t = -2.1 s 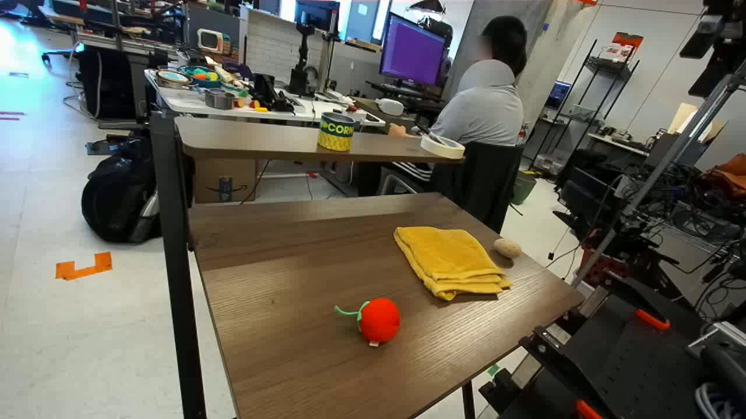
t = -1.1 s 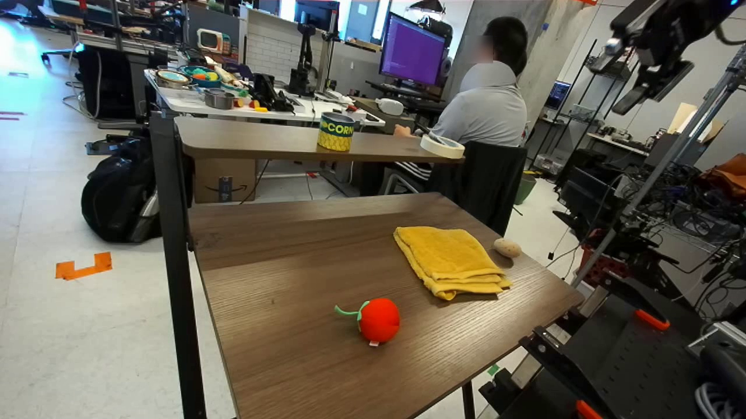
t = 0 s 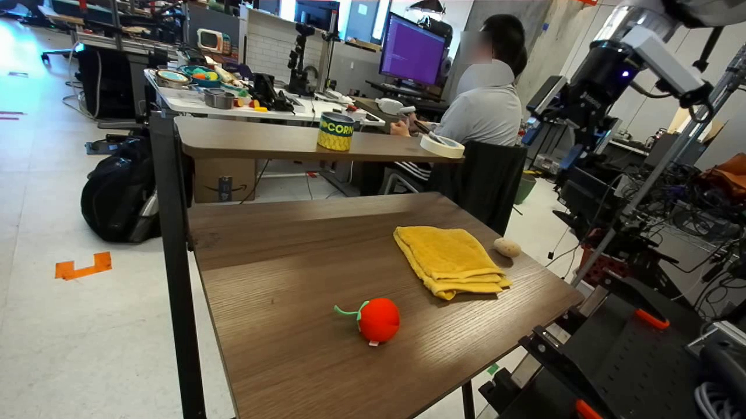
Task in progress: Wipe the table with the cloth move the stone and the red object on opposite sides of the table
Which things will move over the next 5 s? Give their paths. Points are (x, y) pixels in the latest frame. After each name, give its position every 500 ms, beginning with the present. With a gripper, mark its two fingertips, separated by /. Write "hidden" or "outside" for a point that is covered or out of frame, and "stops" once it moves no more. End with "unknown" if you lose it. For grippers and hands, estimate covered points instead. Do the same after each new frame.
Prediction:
folded yellow cloth: (450, 261) (450, 261) (450, 261) (451, 262) (452, 267) (446, 257) (437, 236) (437, 232) (437, 232) (437, 232) (444, 230)
gripper: (481, 170)/(450, 149) (422, 234)/(383, 225) (420, 235)/(381, 226) (414, 257)/(375, 250) (406, 273)/(365, 269) (408, 279)/(368, 278) (401, 231)/(367, 218) (410, 227)/(381, 213) (404, 200)/(373, 183) (392, 215)/(356, 200) (374, 233)/(337, 220)

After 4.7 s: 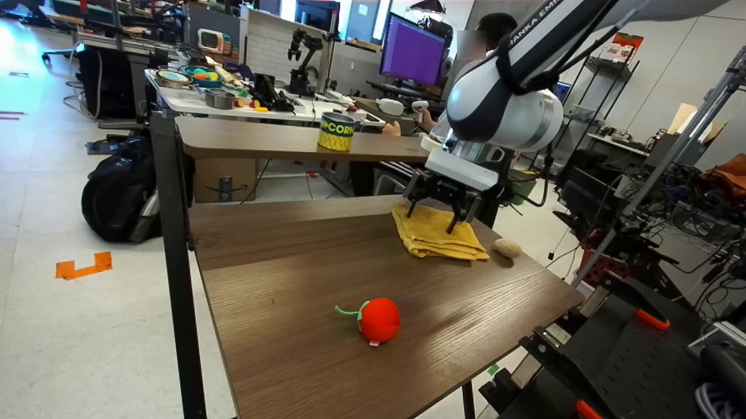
folded yellow cloth: (437, 232) (451, 228) (458, 224) (423, 221) (387, 229) (378, 240) (387, 237) (371, 240) (330, 241) (341, 233) (408, 223)
gripper: (376, 230)/(339, 216) (381, 235)/(344, 222) (395, 233)/(366, 219) (366, 226)/(336, 209) (318, 242)/(278, 226) (309, 253)/(264, 241) (326, 245)/(285, 233) (299, 253)/(251, 243) (208, 271)/(134, 267) (273, 235)/(224, 226) (361, 223)/(327, 217)

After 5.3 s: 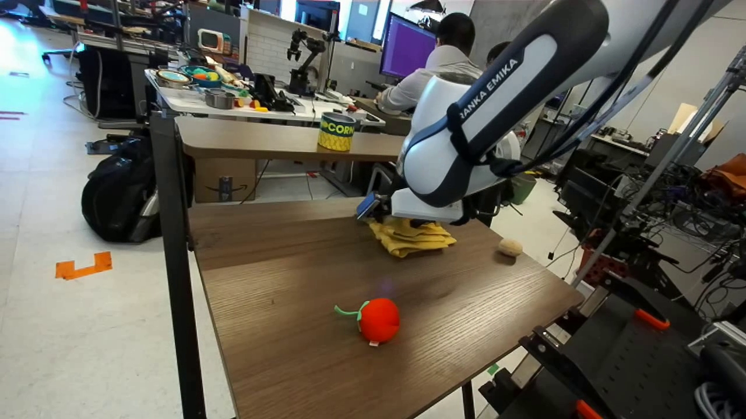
folded yellow cloth: (408, 233) (427, 265) (460, 283) (471, 285) (491, 290) (505, 293) (454, 283) (409, 271) (393, 245) (360, 241) (226, 280)
gripper: (339, 234)/(300, 233) (343, 268)/(298, 277) (400, 275)/(360, 289) (406, 275)/(368, 292) (422, 281)/(389, 302) (444, 282)/(413, 302) (411, 274)/(376, 287) (331, 278)/(285, 290) (320, 247)/(277, 245) (307, 239)/(263, 236) (214, 276)/(140, 290)

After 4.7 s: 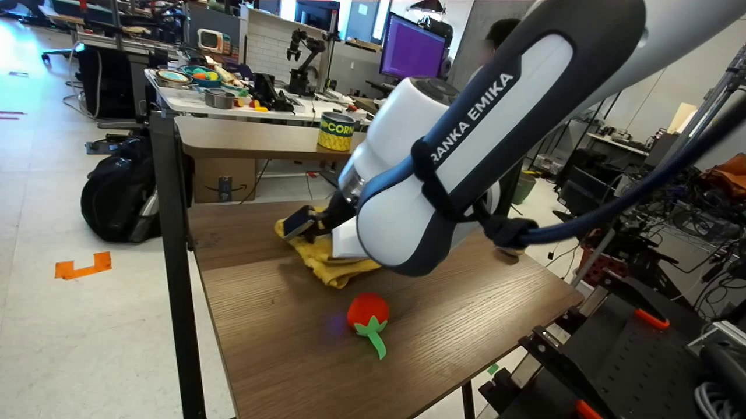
folded yellow cloth: (330, 247) (134, 310) (192, 270) (253, 247) (247, 261) (242, 275) stops
red plush tomato with green stem: (368, 317) hidden hidden (294, 326) (298, 333) (302, 340) (303, 341) (303, 341) (302, 344) (310, 309) (341, 222)
beige stone: (511, 248) hidden (438, 247) (438, 246) hidden hidden hidden hidden hidden hidden (436, 244)
gripper: (270, 249)/(217, 251) (180, 297)/(90, 324) (236, 261)/(172, 271) (278, 243)/(227, 247) (272, 255)/(210, 267) (304, 223)/(241, 229) (339, 254)/(287, 271) (330, 311)/(275, 346) (313, 336)/(278, 360) (297, 331)/(281, 341) (335, 215)/(323, 213)

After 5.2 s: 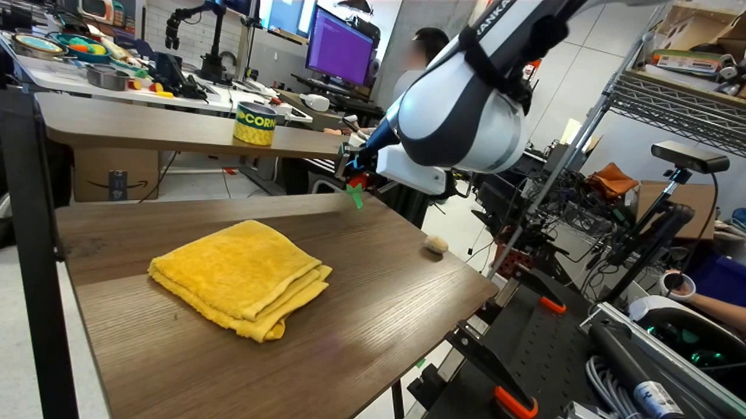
red plush tomato with green stem: (358, 185) (367, 194) (362, 199) (356, 203) stops
gripper: (351, 191)/(340, 188) (368, 201)/(359, 197) (367, 215)/(358, 210) (370, 215)/(345, 204) (403, 224)/(365, 215) (461, 230)/(422, 224) (473, 229)/(434, 218) (473, 230)/(433, 220) (457, 229)/(422, 218) (436, 241)/(404, 224) (443, 249)/(411, 234)

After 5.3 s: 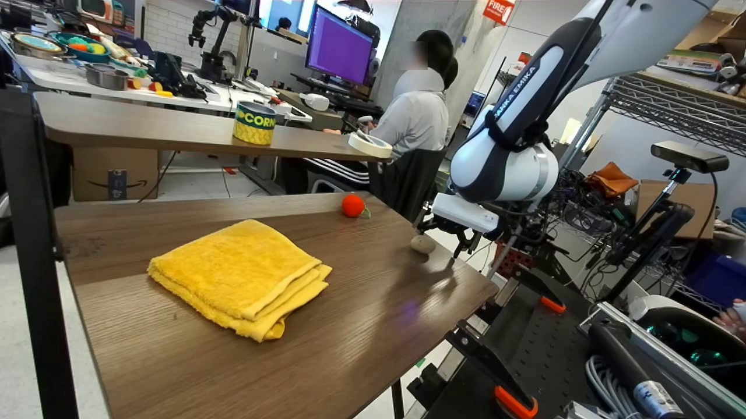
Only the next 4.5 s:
beige stone: (423, 243) (420, 243) (420, 243) (412, 238) (383, 239) (341, 293) (302, 349) (280, 367) (275, 374) (277, 378)
gripper: (454, 255)/(420, 243) (446, 252)/(411, 239) (429, 254)/(401, 244) (413, 252)/(405, 250) (384, 242)/(382, 241) (340, 284)/(336, 282) (308, 389)/(303, 390) outside (290, 400)/(229, 416) (297, 224)/(215, 184)

